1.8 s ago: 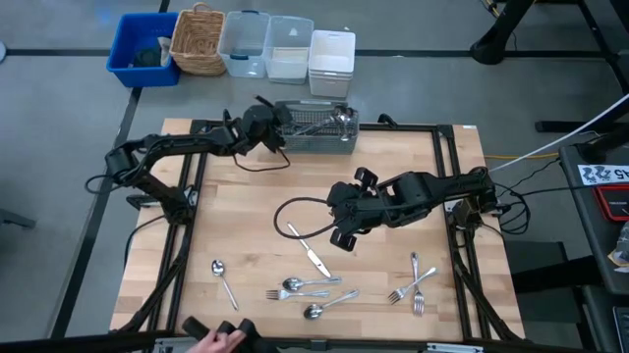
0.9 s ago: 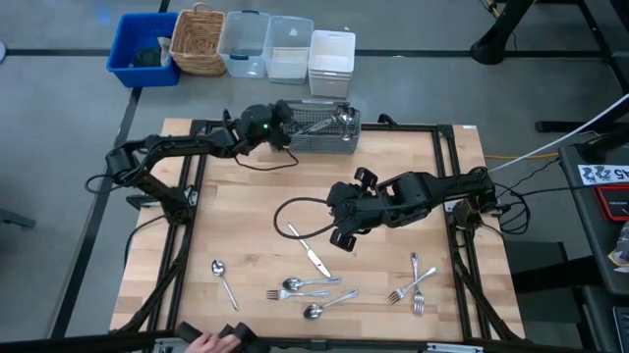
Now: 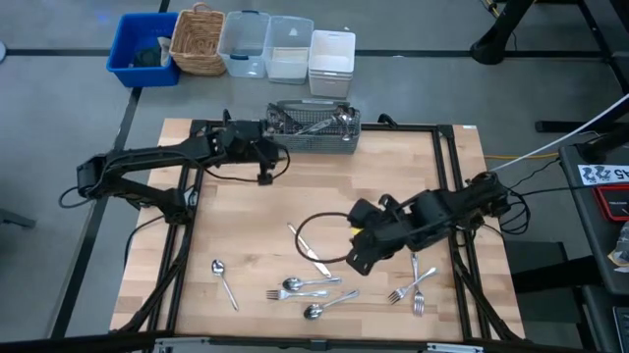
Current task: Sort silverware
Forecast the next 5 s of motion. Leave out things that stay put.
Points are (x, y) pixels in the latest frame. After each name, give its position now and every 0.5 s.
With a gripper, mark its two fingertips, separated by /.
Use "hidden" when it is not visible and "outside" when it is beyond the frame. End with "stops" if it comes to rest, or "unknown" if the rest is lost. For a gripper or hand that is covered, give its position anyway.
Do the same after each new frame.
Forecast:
robot's left gripper: (287, 148)/(288, 156) (284, 164)/(284, 171) (278, 169)/(278, 175) stops
robot's right gripper: (351, 241)/(358, 230) (358, 219)/(366, 211) (395, 214)/(404, 209) (403, 250)/(414, 248) (399, 282)/(409, 284) (401, 288)/(411, 289) (403, 286)/(407, 286) (402, 287)/(405, 284) (412, 288)/(413, 283) (415, 287)/(416, 282) (410, 288)/(410, 283)

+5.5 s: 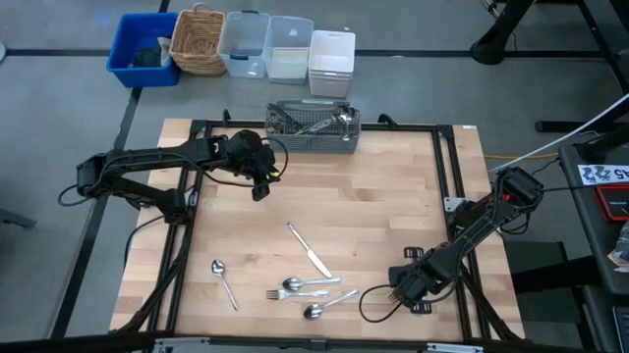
silver fork: (411, 286) (411, 286) (411, 286) (411, 286) (411, 284) (409, 278) (396, 268) (383, 258) (355, 198) (326, 137) (301, 122)
robot's left gripper: (278, 173)/(279, 179) (278, 172)/(279, 179) (278, 172)/(279, 179) (278, 172)/(279, 179) (278, 172)/(279, 179) (278, 172)/(279, 179) (283, 169)/(284, 175) (274, 153)/(276, 160) (254, 140)/(256, 146) stops
robot's right gripper: (410, 288)/(410, 283) (410, 288)/(410, 283) (410, 288)/(410, 283) (411, 289)/(409, 285) (411, 287)/(410, 282) (408, 284)/(407, 282) (400, 275)/(400, 274) (382, 260)/(382, 260) (349, 191)/(350, 191) (318, 130)/(318, 129) (291, 112)/(291, 112)

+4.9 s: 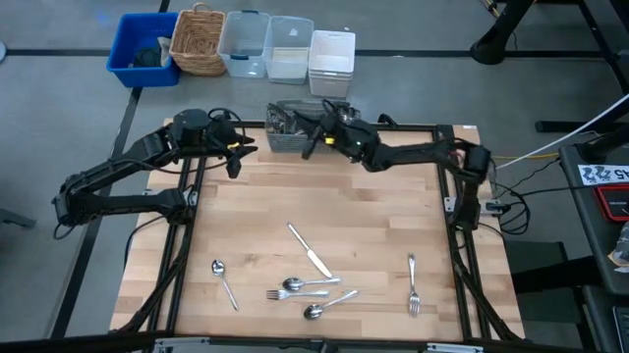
silver fork: (304, 123) (291, 120) (286, 120) stops
robot's left gripper: (254, 141)/(257, 147) (253, 140)/(256, 146) (253, 140)/(256, 146) (253, 140)/(256, 146) (248, 149)/(251, 155) (243, 156)/(246, 161) (243, 156)/(246, 162) (243, 158)/(246, 164) (275, 179)/(277, 183) (289, 205)/(292, 208) (300, 218)/(303, 222)
robot's right gripper: (296, 114)/(297, 113) (275, 113)/(275, 112) (275, 120)/(276, 119) (276, 123)/(280, 117) (272, 118)/(275, 112) (266, 141)/(269, 134) (311, 197)/(311, 189) (356, 272)/(353, 264) (428, 278)/(423, 271) (434, 288)/(427, 284) (421, 293)/(414, 289)

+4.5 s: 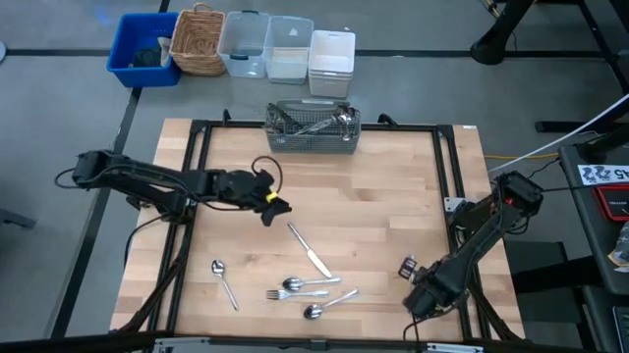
silver fork: (413, 288) (412, 288) (411, 288) (410, 288) (391, 280) (372, 271) (351, 247) (328, 199) (304, 152) (289, 123) (286, 121)
robot's left gripper: (289, 205)/(292, 208) (300, 218)/(303, 222) (303, 222)/(306, 226) (303, 222)/(305, 226) (304, 222)/(306, 226) (295, 201)/(295, 206) (255, 177)/(254, 184) (245, 173)/(246, 179) (242, 160)/(244, 166) stops
robot's right gripper: (434, 288)/(427, 284) (421, 293)/(414, 289) (414, 295)/(408, 291) (409, 291)/(403, 287) (404, 291)/(403, 290) (383, 278)/(383, 278) (333, 232)/(333, 232) (282, 153)/(282, 152) (274, 119)/(274, 119) (278, 116)/(278, 116) (275, 121)/(276, 120)

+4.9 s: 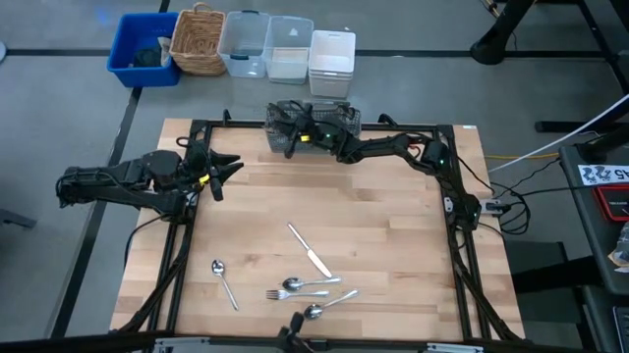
small silver spoon: (224, 281) (224, 281) (224, 281) (224, 281) (224, 281) (224, 281) (224, 281) (225, 282) (226, 279) (230, 263) (243, 243)
robot's left gripper: (241, 157)/(244, 163) (241, 157)/(244, 163) (245, 177)/(246, 181) (230, 229)/(230, 232) (209, 259)/(214, 260) (213, 266)/(220, 267) (215, 275)/(222, 276) (220, 281)/(226, 281) (225, 270)/(231, 270) (228, 257)/(229, 257) (244, 239)/(244, 239)
robot's right gripper: (274, 121)/(274, 120) (277, 123)/(279, 119) (277, 127)/(281, 120) (283, 129)/(287, 122) (282, 138)/(285, 131) (276, 155)/(278, 146) (272, 164)/(274, 155) (272, 163)/(274, 154) (273, 161)/(275, 152) (279, 163)/(281, 154) (312, 147)/(316, 138)

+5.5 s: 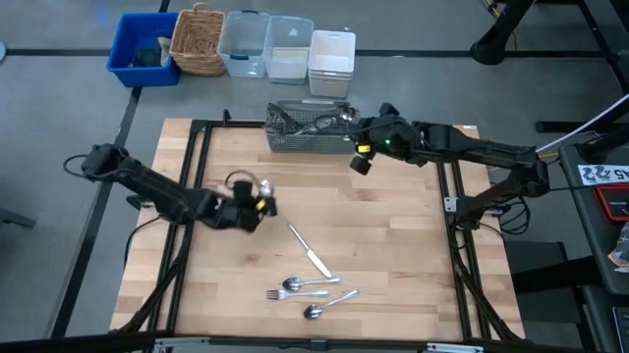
small silver spoon: (276, 204) (294, 133) (328, 114) (344, 113) (348, 119) stops
robot's left gripper: (274, 199)/(274, 199) (294, 132)/(294, 132) (327, 100)/(327, 100) (352, 113)/(352, 113) (354, 120)/(357, 125) (359, 111)/(362, 117) (363, 103)/(367, 110) (354, 102)/(358, 108) (309, 160)/(310, 166) (306, 215)/(304, 222) (314, 240)/(310, 246)
robot's right gripper: (349, 138)/(354, 129) (371, 147)/(375, 138) (376, 130)/(382, 122) (376, 129)/(382, 122) (373, 127)/(379, 120) (373, 128)/(379, 120) (372, 129)/(378, 121) (372, 129)/(378, 122) (363, 145)/(368, 137) (360, 154)/(363, 146) (365, 158)/(369, 151)

